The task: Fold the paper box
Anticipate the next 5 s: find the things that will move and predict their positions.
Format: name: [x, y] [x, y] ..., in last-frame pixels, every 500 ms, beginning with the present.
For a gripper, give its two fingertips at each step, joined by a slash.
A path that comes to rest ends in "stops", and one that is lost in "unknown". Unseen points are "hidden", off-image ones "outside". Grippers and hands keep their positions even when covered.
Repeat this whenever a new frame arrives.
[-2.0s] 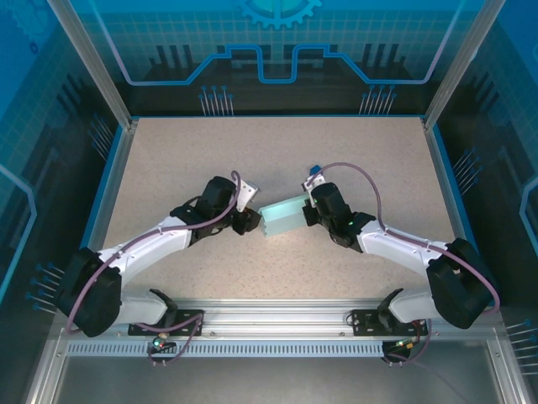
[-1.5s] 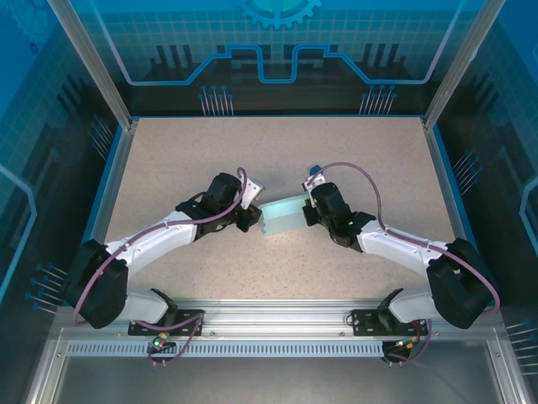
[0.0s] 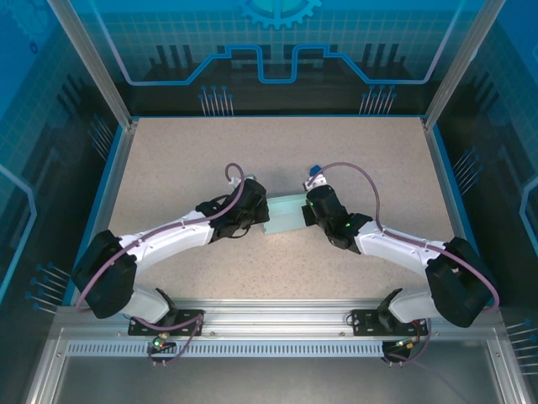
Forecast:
light blue paper box: [287, 214] [288, 215] [289, 216] [291, 217] [292, 219] stops
robot's left gripper: [262, 209]/[263, 209] [263, 211]/[263, 211] [263, 210]/[264, 210] [264, 211]/[264, 211] [265, 211]/[265, 211] [266, 212]/[266, 212] [259, 214]/[267, 216] [252, 220]/[269, 226] [250, 206]/[268, 207] [254, 212]/[269, 211] [259, 214]/[270, 213]
robot's right gripper: [312, 200]/[312, 200] [313, 201]/[313, 201] [315, 204]/[315, 204] [309, 204]/[317, 200] [315, 187]/[328, 183] [307, 201]/[318, 199] [306, 209]/[317, 207] stops

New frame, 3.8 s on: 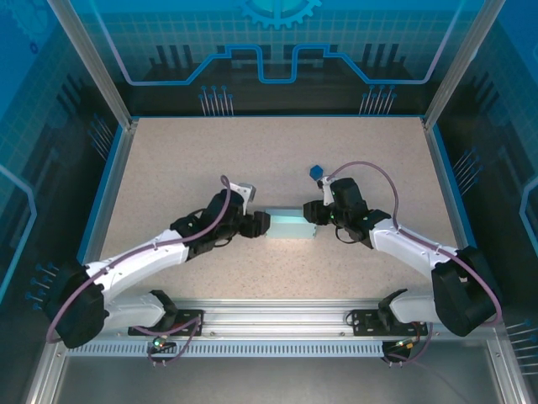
light blue paper box: [291, 223] [291, 223] [292, 223] [293, 223] [294, 225] [295, 226] [295, 226] [295, 227] [296, 231] stops
robot's left gripper: [248, 214]/[267, 218] [252, 210]/[268, 210] [257, 214]/[270, 213] [261, 215]/[271, 214] [262, 215]/[273, 215] [262, 215]/[273, 215] [264, 219]/[274, 219] [263, 220]/[274, 220] [260, 225]/[275, 225] [258, 231]/[274, 229] [259, 235]/[275, 232]
robot's right gripper: [306, 208]/[317, 206] [307, 208]/[317, 206] [307, 209]/[318, 206] [307, 208]/[319, 206] [310, 204]/[323, 201] [316, 217]/[326, 216] [316, 220]/[322, 220] [315, 219]/[325, 218] [318, 225]/[329, 224] stops

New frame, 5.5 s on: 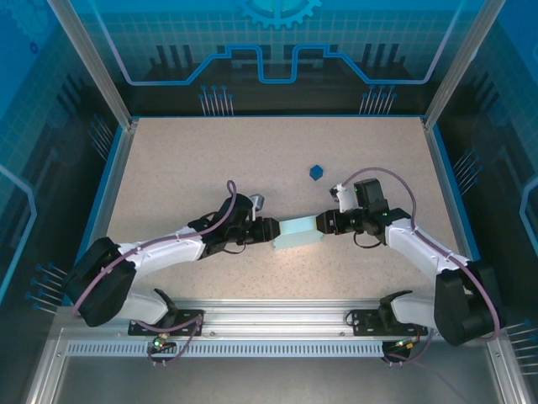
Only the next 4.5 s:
light blue paper box: [298, 232] [291, 189] [289, 184] [289, 189] [278, 195] [267, 201] [256, 206] stops
robot's left gripper: [271, 232]/[280, 230] [264, 186]/[273, 185] [263, 185]/[272, 185] [267, 209]/[277, 209] [234, 218]/[248, 217] [203, 205]/[227, 203] [158, 187]/[189, 180] [173, 193]/[201, 191] [175, 188]/[203, 187] [175, 188]/[203, 187]
robot's right gripper: [315, 223]/[322, 222] [308, 191]/[315, 189] [304, 186]/[312, 183] [305, 196]/[314, 193] [278, 215]/[287, 212] [297, 193]/[313, 185] [353, 195]/[384, 192] [349, 194]/[378, 190] [346, 191]/[374, 187] [346, 191]/[374, 187]

